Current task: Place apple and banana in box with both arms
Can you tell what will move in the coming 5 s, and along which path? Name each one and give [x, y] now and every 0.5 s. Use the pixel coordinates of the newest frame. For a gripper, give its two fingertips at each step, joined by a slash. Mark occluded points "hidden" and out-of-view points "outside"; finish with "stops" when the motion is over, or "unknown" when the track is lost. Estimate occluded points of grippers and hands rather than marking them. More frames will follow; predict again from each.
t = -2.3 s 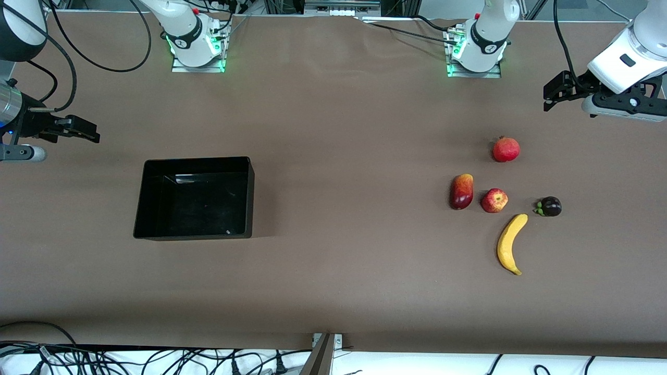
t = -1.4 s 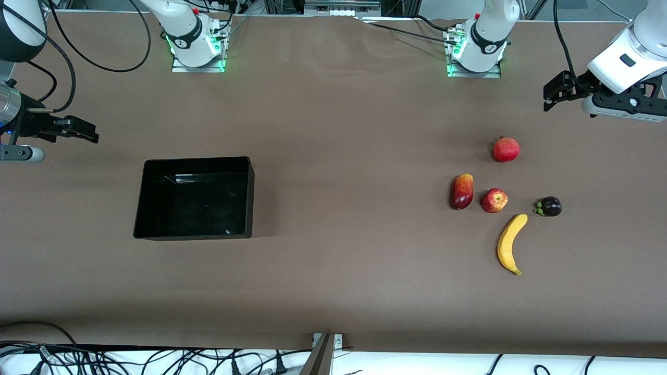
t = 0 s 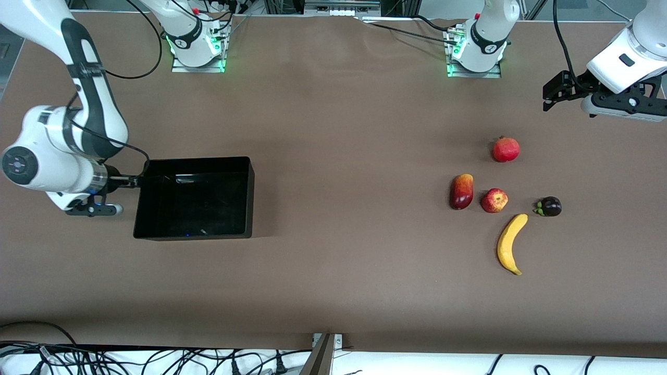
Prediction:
black box: [195, 198] [195, 198] [194, 206] [262, 204] [335, 202] [372, 200] [378, 199] stops
robot's left gripper: [545, 108]/[587, 114] [543, 108]/[585, 114] [543, 108]/[585, 114] [543, 108]/[585, 114] [545, 109]/[587, 114] [543, 114]/[584, 119] [538, 126]/[577, 132] [522, 174]/[555, 185] [499, 177]/[523, 194] [490, 186]/[512, 205] [482, 187]/[503, 206]
robot's right gripper: [118, 183]/[147, 184] [141, 184]/[155, 184] [151, 186]/[152, 186] [192, 182]/[193, 182] [286, 170]/[287, 170] [329, 172]/[331, 172] [329, 168]/[350, 169] [235, 176]/[268, 180] [127, 182]/[164, 182] [69, 156]/[107, 154] [65, 141]/[102, 140]

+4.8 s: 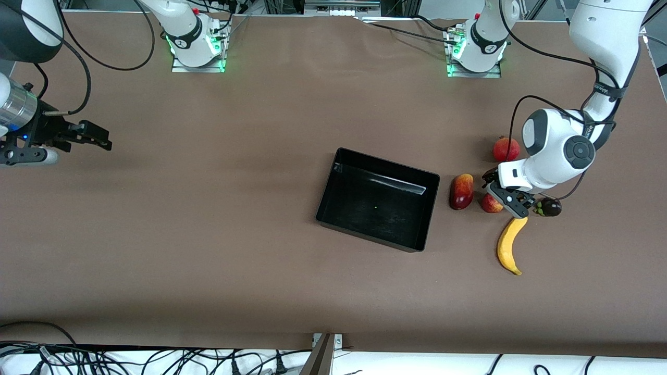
red-yellow apple: [494, 200] [490, 199] [480, 188] hidden hidden hidden [353, 175] stops
robot's left gripper: [485, 187]/[507, 206] [484, 191]/[499, 204] [475, 181]/[492, 194] [387, 157]/[407, 164] [352, 169]/[371, 174] [345, 174]/[363, 178] [358, 181]/[386, 185] [452, 198]/[480, 207] [497, 216]/[522, 231] [496, 223]/[521, 237] [501, 228]/[516, 237]
robot's right gripper: [70, 149]/[108, 147] [56, 135]/[94, 135] stops

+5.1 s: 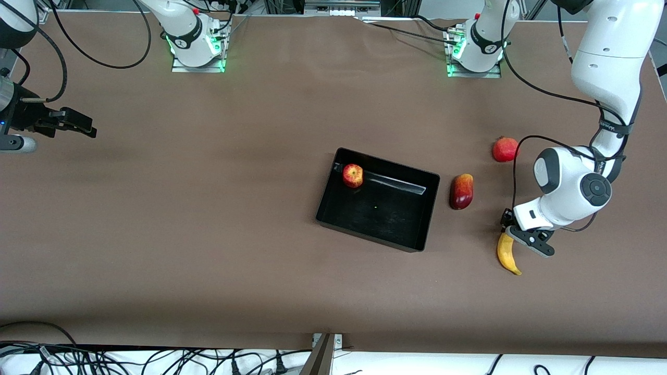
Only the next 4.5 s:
yellow banana: [510, 243] [474, 237] [414, 220] [389, 206] [387, 200] stops
robot's left gripper: [504, 230]/[515, 237] [479, 223]/[487, 230] [407, 194]/[413, 203] [396, 191]/[401, 200] [388, 186]/[393, 194] [386, 184]/[399, 202] [366, 165]/[390, 183] [355, 164]/[381, 177] [399, 163]/[429, 174] [500, 124]/[540, 129]

